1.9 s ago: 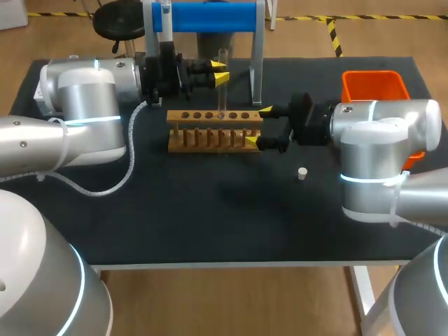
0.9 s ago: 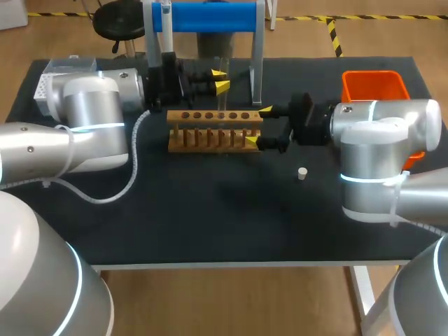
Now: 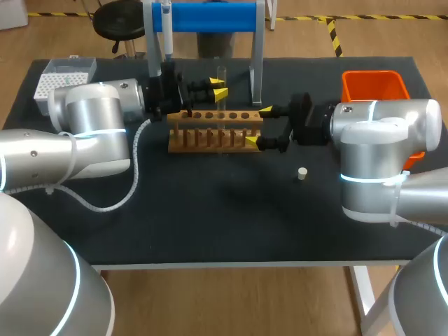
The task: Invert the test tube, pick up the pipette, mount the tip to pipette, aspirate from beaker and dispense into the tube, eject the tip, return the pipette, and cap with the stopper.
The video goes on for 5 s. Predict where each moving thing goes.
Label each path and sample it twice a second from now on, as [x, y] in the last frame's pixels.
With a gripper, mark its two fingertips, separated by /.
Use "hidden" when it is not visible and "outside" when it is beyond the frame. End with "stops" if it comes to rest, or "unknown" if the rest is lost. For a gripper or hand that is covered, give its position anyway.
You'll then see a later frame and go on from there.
robot's left gripper: [226, 84]/[227, 89] [226, 89]/[228, 94] [226, 92]/[228, 97] [217, 78]/[225, 98] [174, 84]/[186, 103] [158, 88]/[172, 109] [135, 92]/[152, 110] [43, 117]/[70, 130] [5, 114]/[39, 126] [12, 101]/[46, 111] [25, 93]/[56, 101]

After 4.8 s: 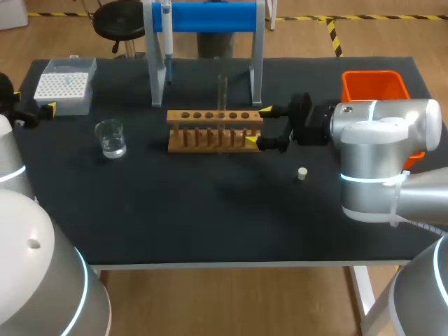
robot's left gripper: [21, 96]/[53, 105] [31, 88]/[61, 95] [41, 82]/[69, 89] [42, 81]/[71, 88] [42, 82]/[71, 89] [43, 82]/[72, 86] [45, 79]/[74, 83] [47, 77]/[76, 81] [52, 74]/[76, 77] [57, 74]/[74, 76] [60, 75]/[72, 76]

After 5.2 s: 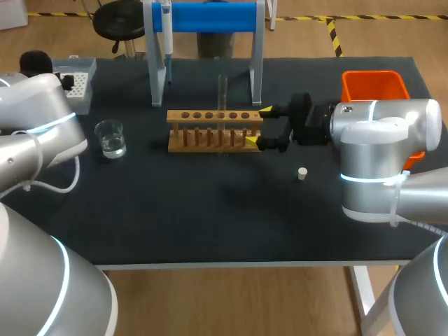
robot's left gripper: [60, 75]/[72, 77] [62, 76]/[72, 77] [63, 76]/[72, 78] [65, 77]/[70, 77] [67, 77]/[69, 77] [67, 76]/[69, 77] [66, 75]/[69, 75] [65, 72]/[68, 73] [65, 69]/[67, 70] [64, 65]/[66, 66] [63, 61]/[66, 61]

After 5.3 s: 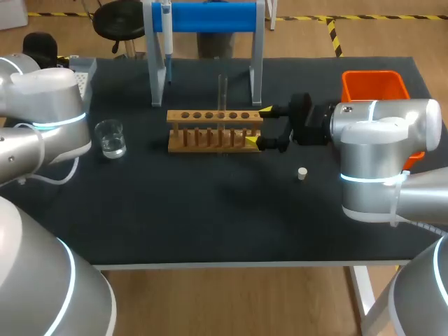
blue pipette tip: hidden hidden [76, 71] [85, 71] [125, 73] [150, 74] [175, 76] [191, 74] [200, 73] stops
robot's left gripper: [64, 59]/[66, 60] [74, 57]/[77, 58] [74, 57]/[76, 58] [87, 56]/[88, 58] [129, 63]/[130, 65] [164, 67]/[165, 69] [185, 66]/[186, 68] [200, 61]/[201, 63] [209, 59]/[210, 61] stops

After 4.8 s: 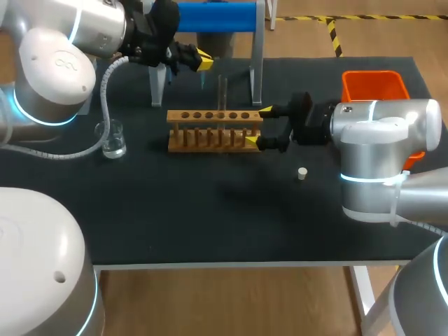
blue pipette tip: [203, 74] [203, 74] [204, 74] [212, 77] [222, 84] [225, 88] stops
robot's left gripper: [211, 60]/[212, 62] [211, 61]/[211, 62] [211, 61]/[211, 62] [221, 63]/[221, 65] [232, 72]/[233, 74] [233, 75]/[234, 77] stops
robot's right gripper: [245, 139]/[256, 116] [249, 134]/[258, 108] [258, 132]/[259, 106] [245, 131]/[244, 103] [238, 132]/[237, 104] [234, 120]/[232, 91] [226, 108]/[222, 81] [219, 106]/[214, 79] [212, 105]/[207, 81] [213, 97]/[210, 86] [212, 93]/[212, 91]

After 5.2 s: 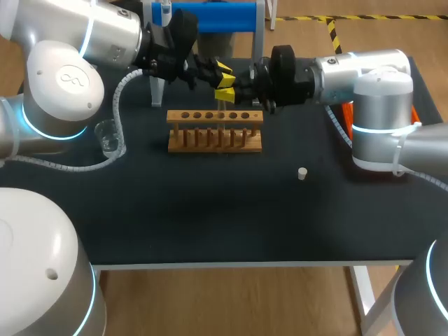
blue pipette tip: [225, 89] [243, 97] [300, 114] [313, 119] [327, 125] [337, 129] stops
robot's left gripper: [232, 74]/[234, 78] [228, 65]/[238, 88] [228, 64]/[239, 89] [228, 64]/[239, 89] [228, 64]/[239, 89] [228, 64]/[239, 89] [173, 60]/[191, 79] [131, 50]/[156, 65] [127, 43]/[156, 54] [135, 34]/[166, 42] [143, 28]/[176, 32]
robot's right gripper: [212, 93]/[212, 91] [229, 100]/[228, 99] [285, 118]/[284, 116] [320, 129]/[319, 127] [324, 133]/[323, 131] stops

